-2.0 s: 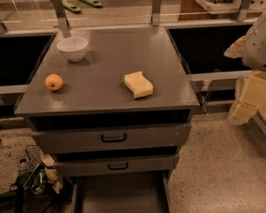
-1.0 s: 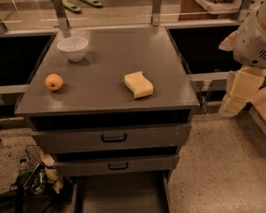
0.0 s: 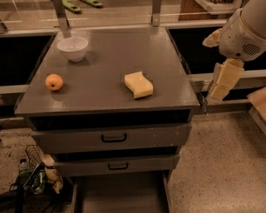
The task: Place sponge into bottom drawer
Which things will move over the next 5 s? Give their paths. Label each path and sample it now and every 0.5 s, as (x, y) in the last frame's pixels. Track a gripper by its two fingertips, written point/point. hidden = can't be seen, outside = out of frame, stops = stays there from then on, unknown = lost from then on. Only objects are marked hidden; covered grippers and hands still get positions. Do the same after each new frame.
robot gripper: (203, 43)/(211, 102) (193, 42)/(206, 97) (191, 41)/(205, 96) (186, 40)/(199, 94) (169, 35)/(184, 91) (153, 31)/(168, 87) (147, 29)/(162, 87) (149, 32)/(158, 89) (148, 33)/(154, 89) (145, 36)/(153, 92) (142, 38)/(151, 94)

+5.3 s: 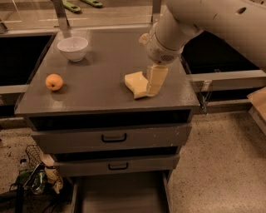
yellow sponge: (139, 85) (139, 85) (139, 85) (139, 85) (139, 85) (139, 85) (139, 85) (139, 85) (139, 85) (138, 84) (137, 80)
robot gripper: (140, 40)/(150, 95) (136, 45)/(148, 98) (133, 50)/(145, 101) (139, 53)/(152, 102) (138, 54)/(149, 102) (134, 54)/(145, 101) (130, 55)/(143, 100) (130, 59)/(144, 103) (132, 57)/(144, 101) (133, 57)/(143, 96) (134, 65)/(141, 91)

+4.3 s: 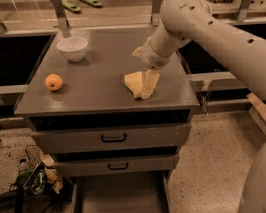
yellow sponge: (139, 85) (137, 81) (136, 77) (135, 76) (136, 74) (135, 74) (136, 70) (137, 63) (141, 57) (145, 54) (137, 55)
robot gripper: (133, 54)/(144, 98) (134, 62)/(142, 93) (135, 71)/(139, 87) (134, 73)/(137, 85) (135, 74)/(137, 83) (134, 74)/(137, 82) (135, 69)/(137, 78) (137, 62)/(139, 71) (141, 57)/(144, 66) (147, 54)/(149, 64) (139, 55)/(142, 65)

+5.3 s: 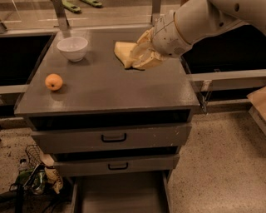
yellow sponge: (129, 55) (119, 62) (119, 72) (118, 81) (113, 93) (110, 110) (111, 131) (110, 144) (105, 154) (102, 164) (101, 171)
robot gripper: (131, 57)/(134, 67) (123, 63)/(126, 74) (123, 73)/(127, 85) (123, 82)/(128, 94) (118, 94)/(122, 107) (115, 112)/(119, 126) (116, 134)/(120, 148) (115, 148)/(119, 162) (110, 158)/(113, 171) (105, 168)/(109, 182) (104, 176)/(107, 189)

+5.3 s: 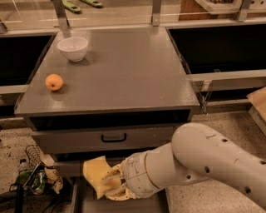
yellow sponge: (101, 176) (103, 178) (102, 181) (101, 195) (105, 196) (109, 198) (110, 199) (110, 202) (115, 203) (119, 204) (123, 202)
robot gripper: (103, 181)/(106, 194) (104, 183)/(106, 196) (102, 186)/(105, 199) (100, 200)/(103, 211) (104, 201)/(106, 211) (107, 202)/(109, 211) (107, 204)/(110, 211) (108, 205)/(111, 211) (113, 206)/(116, 211) (117, 206)/(119, 211) (120, 204)/(121, 211)

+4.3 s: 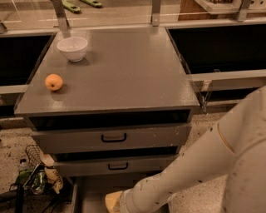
yellow sponge: (118, 205) (122, 202) (125, 200) (130, 198) (132, 198) (133, 200) (133, 201) (133, 200) (134, 200) (129, 199) (132, 202)
robot gripper: (116, 207)/(119, 211) (119, 205)/(120, 211) (122, 203)/(122, 211) (126, 201)/(125, 210) (128, 200)/(128, 209) (130, 202)/(128, 211) (131, 202)/(128, 211) (131, 202)/(128, 210) (131, 201)/(129, 210) (127, 200)/(124, 208) (129, 203)/(127, 211)

